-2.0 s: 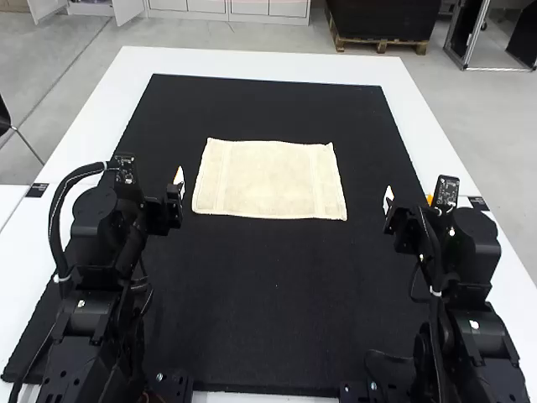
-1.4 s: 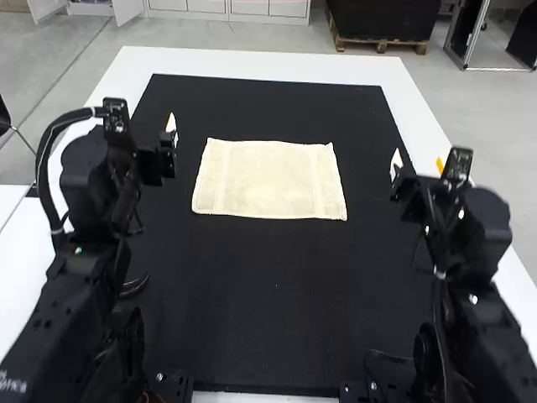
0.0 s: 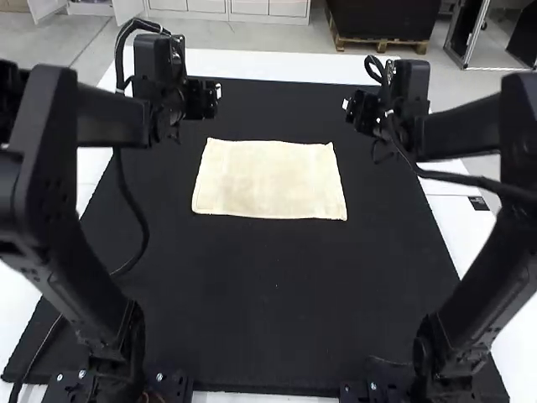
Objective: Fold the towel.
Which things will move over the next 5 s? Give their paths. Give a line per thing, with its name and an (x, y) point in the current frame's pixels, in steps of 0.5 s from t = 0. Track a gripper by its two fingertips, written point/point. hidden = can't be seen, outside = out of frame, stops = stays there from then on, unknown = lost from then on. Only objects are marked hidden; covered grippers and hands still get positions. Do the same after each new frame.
robot's left gripper: (184, 89)/(217, 85) (186, 98)/(217, 92) (186, 95)/(217, 88) (186, 95)/(217, 88) (186, 95)/(217, 88) (187, 94)/(217, 87) (187, 94)/(217, 87) (188, 94)/(218, 87) (188, 94)/(218, 87) (189, 102)/(219, 95) (190, 102)/(219, 95)
robot's right gripper: (346, 99)/(375, 105) (332, 100)/(358, 107) (325, 104)/(348, 112) (328, 124)/(350, 135) (326, 122)/(348, 133) (319, 137)/(340, 148) (331, 144)/(339, 149) (323, 139)/(339, 149) (323, 139)/(339, 149) (322, 141)/(338, 150) (327, 148)/(332, 151)

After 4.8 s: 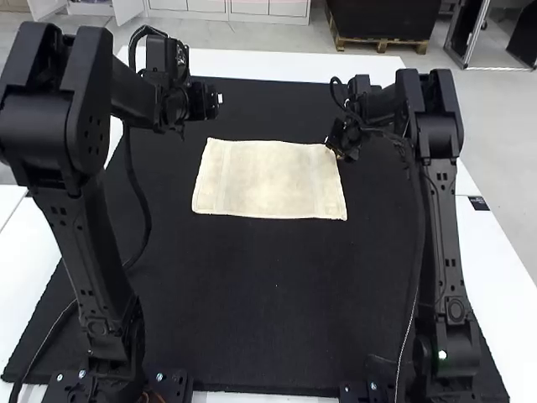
robot's left gripper: (190, 102)/(219, 95) (190, 102)/(219, 95) (183, 129)/(210, 120) (182, 136)/(207, 125) (188, 146)/(211, 134) (202, 142)/(225, 132) (200, 142)/(222, 132) (201, 145)/(224, 136) (202, 146)/(225, 137) (212, 147)/(223, 143) (217, 146)/(217, 146)

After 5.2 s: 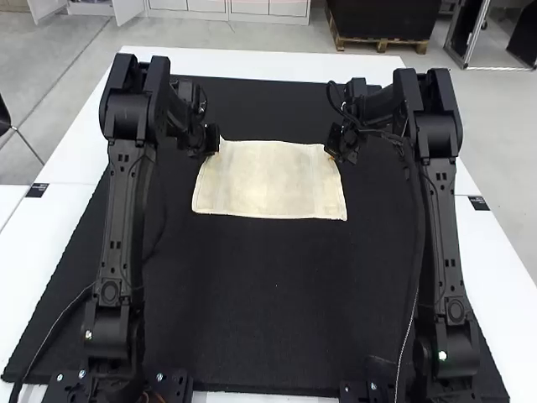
robot's left gripper: (217, 147)/(217, 147) (214, 152)/(214, 151) (212, 139)/(212, 139) (211, 142)/(211, 142) (210, 137)/(210, 137) (212, 131)/(212, 131) (210, 133)/(210, 133) (209, 134)/(210, 134) (209, 138)/(209, 138) (208, 153)/(208, 153) (205, 156)/(205, 156)
robot's right gripper: (329, 153)/(329, 153) (322, 155)/(322, 155) (318, 159)/(319, 159) (323, 144)/(323, 144) (330, 146)/(330, 146) (337, 131)/(337, 131) (341, 135)/(341, 135) (347, 142)/(347, 142) (350, 151)/(350, 151) (350, 164)/(350, 164) (351, 164)/(351, 164)

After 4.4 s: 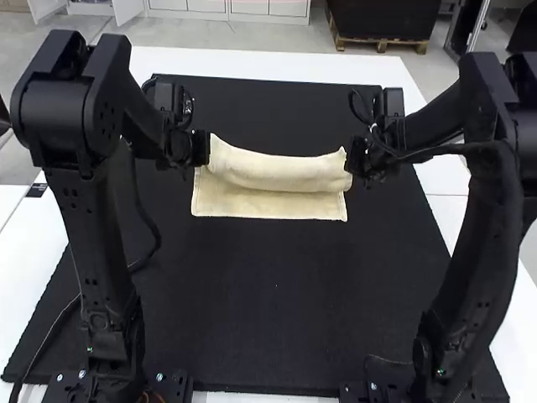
cream towel: (269, 182) (270, 184) (270, 187) (270, 189) (270, 191) (270, 193) (270, 196) stops
robot's left gripper: (208, 151)/(208, 151) (207, 153)/(207, 153) (203, 158)/(203, 158) (203, 165)/(203, 165) (203, 175)/(203, 175) (203, 177)/(203, 177) (203, 180)/(203, 180) (203, 186)/(203, 186) (202, 190)/(204, 190) (183, 192)/(210, 187) (175, 156)/(203, 151)
robot's right gripper: (350, 159)/(350, 159) (351, 164)/(351, 164) (352, 165)/(352, 165) (353, 172)/(353, 172) (353, 179)/(353, 179) (353, 179)/(353, 179) (349, 184)/(349, 184) (348, 188)/(348, 188) stops

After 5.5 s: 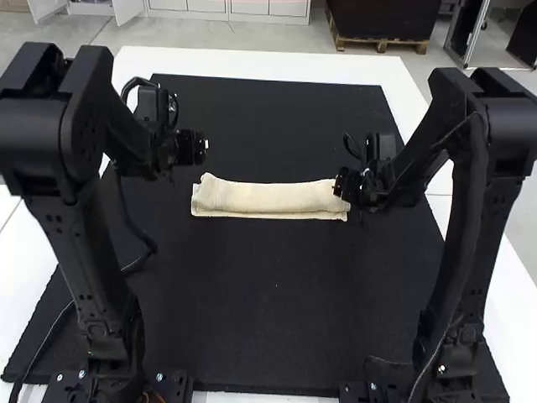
cream towel: (270, 199) (270, 199) (270, 199) (270, 199) (270, 199) (270, 199) (269, 199) (269, 199) (274, 199) (278, 197) (281, 195)
robot's left gripper: (174, 144)/(204, 140) (169, 121)/(201, 116) (162, 110)/(196, 105) (161, 100)/(198, 96) (160, 97)/(198, 94) (159, 95)/(197, 92) (154, 92)/(194, 88) (138, 107)/(179, 101) (119, 102)/(164, 94) stops
robot's right gripper: (335, 182)/(362, 189) (337, 159)/(360, 173) (340, 163)/(361, 180) (337, 178)/(357, 195) (325, 180)/(346, 195) (332, 187)/(345, 196) (340, 196)/(340, 196) (341, 195)/(341, 196) (349, 196)/(349, 196) (354, 170)/(354, 170) (349, 167)/(349, 167)

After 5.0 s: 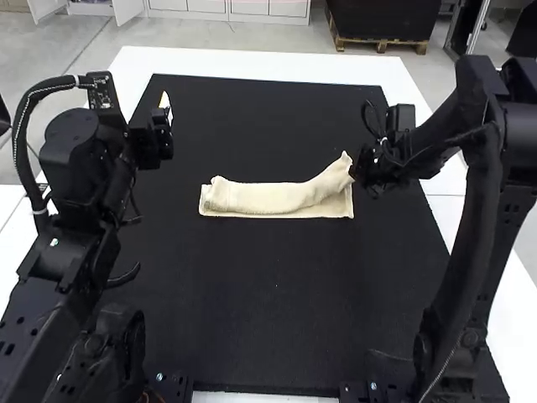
robot's right gripper: (349, 167)/(349, 167) (345, 193)/(345, 193) (348, 193)/(348, 193) (343, 183)/(360, 193) (337, 176)/(360, 190) (335, 177)/(358, 190) (335, 178)/(357, 190) (338, 183)/(350, 189) (328, 188)/(328, 188) (342, 187)/(343, 187) (353, 180)/(354, 180)

